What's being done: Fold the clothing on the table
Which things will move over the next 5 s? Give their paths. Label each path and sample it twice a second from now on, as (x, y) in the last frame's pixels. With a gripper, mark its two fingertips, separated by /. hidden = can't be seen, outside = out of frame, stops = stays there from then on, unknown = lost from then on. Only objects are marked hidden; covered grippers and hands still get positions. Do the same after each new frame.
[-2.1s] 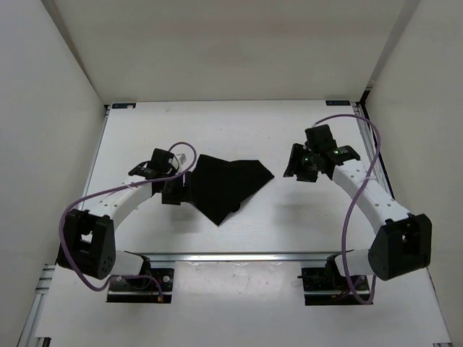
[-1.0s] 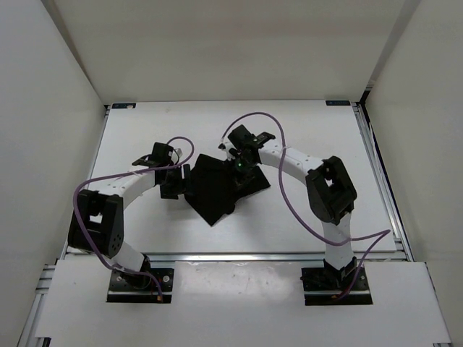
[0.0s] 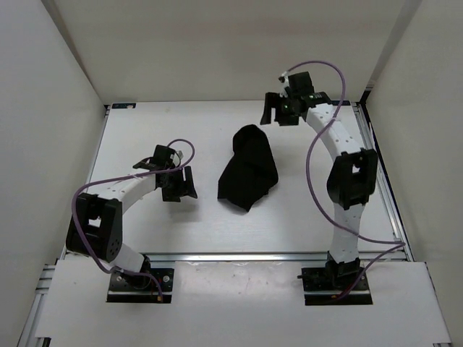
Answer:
black garment: (249, 171) (250, 167) (250, 168) (247, 169) (243, 171) (262, 177) (268, 181) stops
robot's left gripper: (181, 200)/(196, 196) (186, 202)/(199, 199) (188, 205)/(200, 202) stops
robot's right gripper: (261, 122)/(278, 123) (243, 151)/(254, 149) (245, 181)/(255, 183) (238, 190)/(245, 192) (241, 182)/(241, 182) (282, 174)/(282, 174) (303, 192)/(312, 195) (295, 203)/(303, 206) (292, 203)/(300, 206) (294, 202)/(301, 205) (293, 207)/(299, 210)

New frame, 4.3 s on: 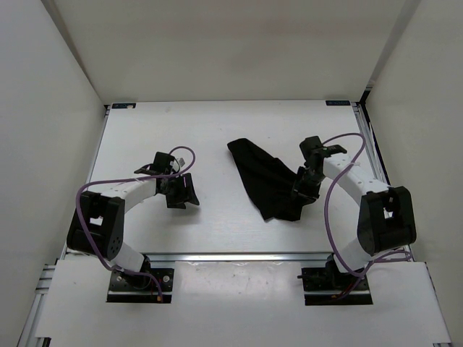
black garment: (268, 181) (268, 181) (268, 181) (268, 181) (288, 160) (275, 143) (232, 129) (248, 164) (261, 179) (267, 182) (241, 186)
robot's right gripper: (293, 202)/(301, 205) (293, 205)/(300, 208) (293, 209)/(299, 212) (298, 214)/(298, 214) (309, 147)/(309, 147) (281, 137)/(281, 137) (253, 106)/(253, 106) (284, 199)/(284, 199) (315, 185)/(315, 185) (292, 163)/(292, 163) (242, 149)/(242, 149)

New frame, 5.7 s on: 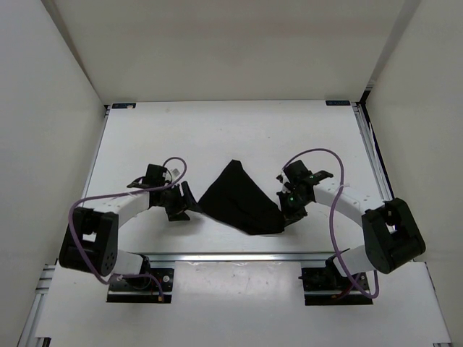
black garment: (239, 203) (237, 201) (237, 201) (244, 193) (250, 187) (239, 196) (238, 190) (249, 195) (253, 197) stops
robot's left gripper: (190, 217)/(201, 210) (191, 212)/(198, 199) (200, 214)/(205, 205) (207, 200)/(207, 200) (222, 180)/(222, 180) (191, 199)/(200, 195) (209, 184)/(216, 181) (219, 183)/(226, 181) (234, 170)/(234, 169) (236, 176)/(236, 176) (237, 175)/(237, 175)
robot's right gripper: (282, 225)/(282, 225) (278, 224)/(278, 224) (279, 221)/(279, 221) (279, 220)/(279, 220) (283, 214)/(283, 214) (281, 200)/(281, 200) (280, 191)/(280, 191) (302, 211)/(311, 211) (266, 180)/(266, 180) (245, 191)/(245, 191) (249, 192)/(249, 192)

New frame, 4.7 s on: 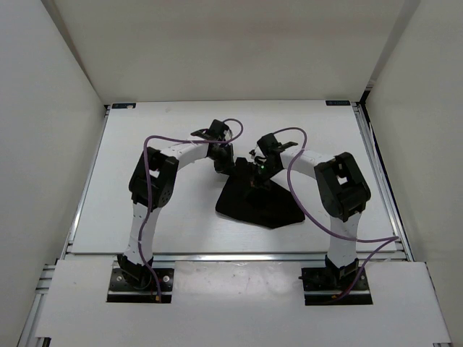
black garment: (255, 198) (256, 196) (258, 194) (256, 189) (252, 190) (246, 190) stops
robot's left gripper: (236, 176)/(236, 176) (238, 174)/(238, 174) (242, 166)/(242, 166) (240, 165)/(240, 165) (237, 165)/(237, 165) (235, 163)/(235, 163) (217, 164)/(225, 162) (193, 190)/(202, 186) (200, 201)/(207, 195) (207, 204)/(214, 197) (206, 216)/(213, 209)
robot's right gripper: (244, 197)/(244, 197) (249, 192)/(249, 192) (244, 208)/(244, 208) (259, 197)/(259, 197) (246, 194)/(246, 194) (233, 211)/(233, 211) (278, 200)/(281, 201) (290, 208)/(295, 210) (293, 205)/(298, 207) (299, 203)/(304, 204) (301, 202)/(307, 203)

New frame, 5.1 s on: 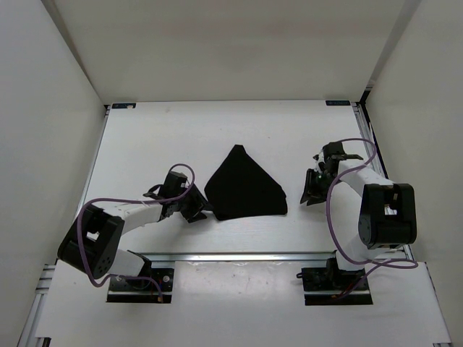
black garment: (244, 188) (244, 188) (244, 188) (243, 189) (244, 187) (247, 164) (250, 156) (249, 157) (253, 122) (251, 186) (252, 189)
robot's left gripper: (206, 216)/(214, 209) (207, 210)/(213, 204) (208, 207)/(214, 202) (210, 212)/(215, 207) (210, 213)/(210, 213) (220, 140)/(220, 140) (219, 144)/(219, 144) (217, 117)/(217, 117) (212, 118)/(212, 118) (212, 220)/(212, 220) (212, 210)/(212, 210)
robot's right gripper: (302, 202)/(307, 203) (294, 203)/(299, 204) (283, 202)/(293, 205) (280, 209)/(283, 210) (281, 211)/(281, 211) (294, 143)/(294, 143) (289, 151)/(289, 151) (299, 141)/(299, 141) (302, 126)/(302, 126) (290, 233)/(290, 233) (287, 230)/(287, 230)

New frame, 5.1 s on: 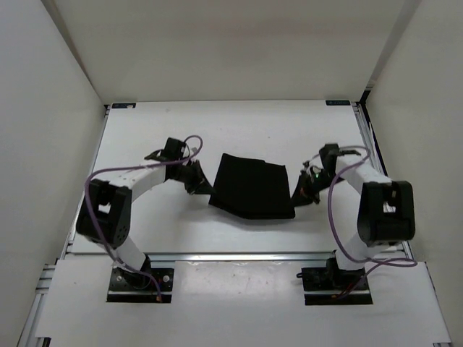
black garment: (252, 187) (256, 108) (260, 129) (261, 136) (256, 132) (248, 163) (239, 194) (235, 210) stops
robot's left gripper: (216, 193)/(216, 193) (210, 98)/(210, 98) (210, 109)/(210, 109) (227, 99)/(227, 99) (223, 160)/(223, 160) (216, 204)/(216, 204) (210, 217)/(211, 216) (180, 215)/(190, 211) (200, 214)/(200, 214) (199, 221)/(199, 221) (199, 221)/(199, 221)
robot's right gripper: (287, 208)/(287, 208) (301, 117)/(301, 117) (308, 141)/(308, 141) (306, 124)/(306, 124) (298, 186)/(298, 186) (293, 213)/(297, 214) (281, 196)/(286, 198) (267, 170)/(272, 171) (270, 160)/(273, 160) (270, 171)/(272, 171) (270, 171)/(272, 171)

